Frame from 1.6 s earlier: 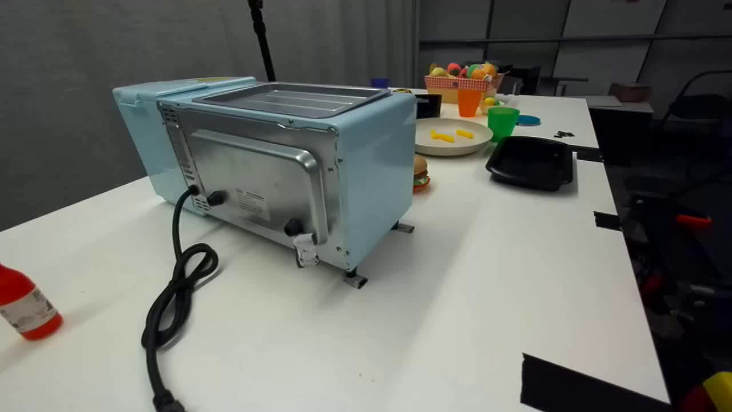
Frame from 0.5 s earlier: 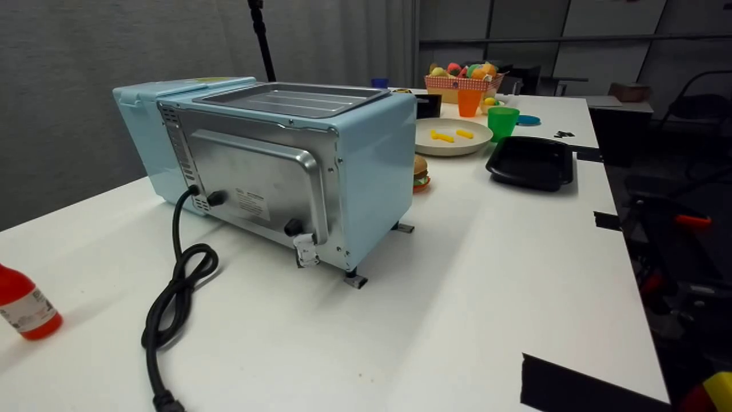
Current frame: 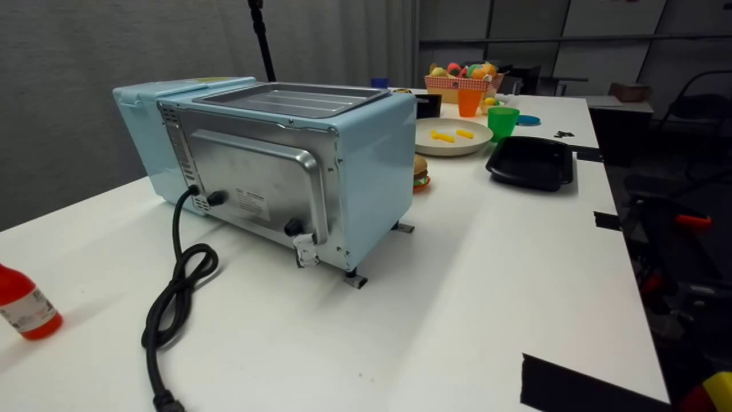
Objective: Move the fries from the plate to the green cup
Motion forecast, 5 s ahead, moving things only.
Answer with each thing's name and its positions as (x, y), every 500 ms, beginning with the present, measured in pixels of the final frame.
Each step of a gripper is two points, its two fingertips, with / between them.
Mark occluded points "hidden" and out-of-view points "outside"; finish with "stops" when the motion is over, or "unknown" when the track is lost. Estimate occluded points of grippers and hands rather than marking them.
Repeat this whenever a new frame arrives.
gripper: outside outside outside outside outside (514, 28)/(492, 28) (492, 53)/(463, 54) (477, 65)/(445, 66) (472, 67)/(440, 68) (472, 79)/(440, 80) (471, 109)/(440, 109)

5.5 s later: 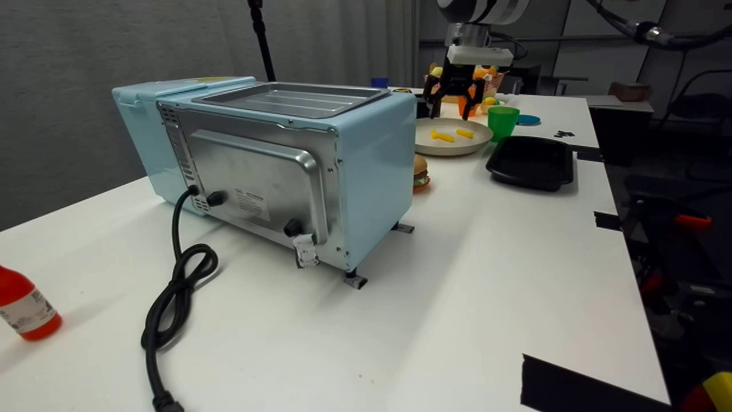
yellow toy fry: (435, 134) (435, 134) (435, 134) (435, 134) (435, 134) (435, 134) (435, 134) (435, 134) (438, 134) (438, 130) (432, 116)
gripper: (464, 120)/(433, 119) (454, 123)/(423, 121) (449, 122)/(418, 121) (450, 122)/(419, 121) (449, 122)/(418, 121) (449, 127)/(418, 126) (454, 137)/(423, 137) (447, 140)/(428, 139) (439, 143)/(438, 143) (439, 144)/(438, 144) (430, 128)/(430, 128)

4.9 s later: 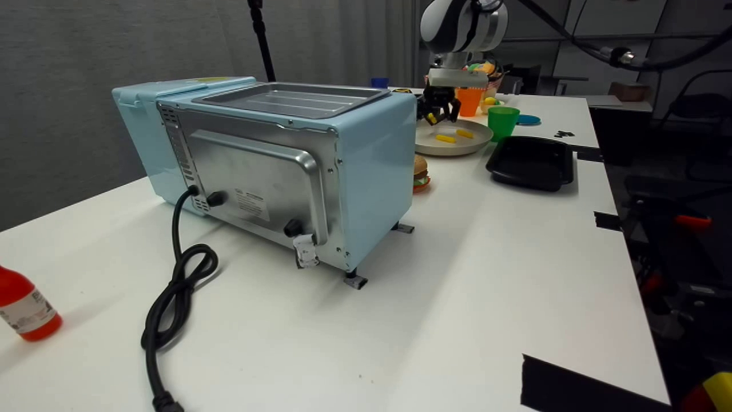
yellow toy fry: (431, 118) (436, 104) (449, 98) (463, 95) (476, 93) (493, 93) (508, 91) (514, 96) (505, 99) stops
gripper: (431, 131)/(431, 131) (434, 116)/(434, 116) (447, 110)/(447, 110) (462, 107)/(461, 107) (476, 103)/(475, 103) (493, 106)/(493, 106) (504, 101)/(504, 101) (509, 110)/(509, 110) (494, 115)/(494, 115) (488, 104)/(488, 104) (492, 107)/(492, 107)

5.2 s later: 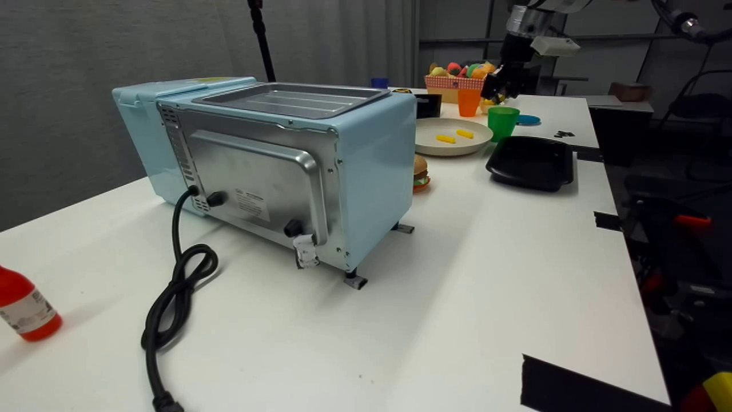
yellow toy fry: (501, 98) (500, 110) (499, 126) stops
gripper: (493, 111)/(493, 111) (499, 111)/(489, 112) (504, 103)/(484, 105) (502, 94)/(483, 94) (494, 101)/(476, 99) (483, 101)/(465, 96) (485, 102)/(466, 97) (485, 102)/(466, 97) (476, 103)/(458, 99) (466, 106)/(447, 107) (469, 119)/(450, 125)

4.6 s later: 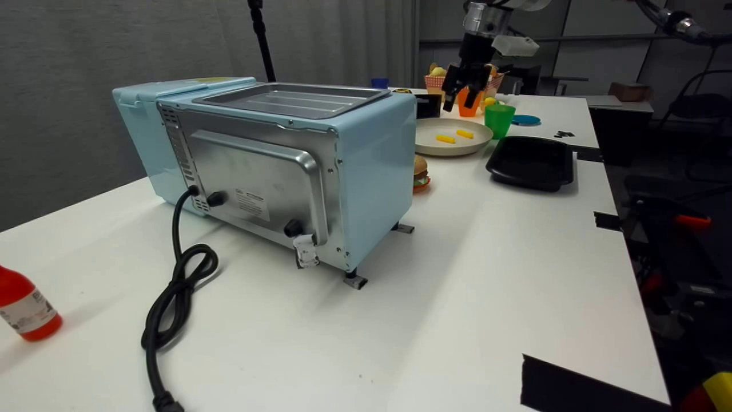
gripper: (467, 108)/(448, 112) (469, 120)/(449, 126) (466, 123)/(446, 129) (467, 128)/(447, 134) (467, 129)/(447, 136) (466, 128)/(447, 137) (462, 130)/(444, 139) (465, 128)/(446, 138) (469, 126)/(450, 136) (469, 128)/(450, 138) (462, 134)/(451, 140)

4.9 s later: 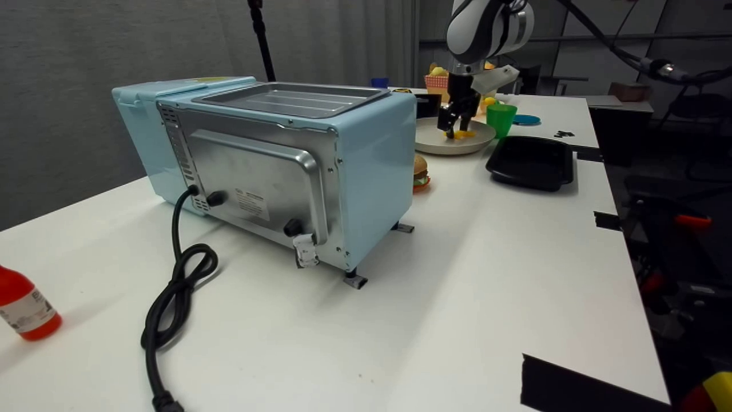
yellow toy fry: (454, 135) (458, 135) (463, 123) (467, 111) (471, 98) (486, 99) (496, 103) (500, 120) (500, 126) stops
yellow toy fry: (465, 134) (463, 134) (467, 123) (472, 111) (476, 98) (492, 98) (501, 102) (502, 119) (502, 126) stops
gripper: (462, 134)/(450, 140) (459, 134)/(453, 138) (458, 133)/(452, 136) (460, 113)/(453, 115) (473, 100)/(467, 102) (488, 99)/(482, 101) (495, 105)/(490, 107) (499, 103)/(489, 107) (504, 93)/(487, 98) (500, 75)/(487, 78) (501, 63)/(491, 64)

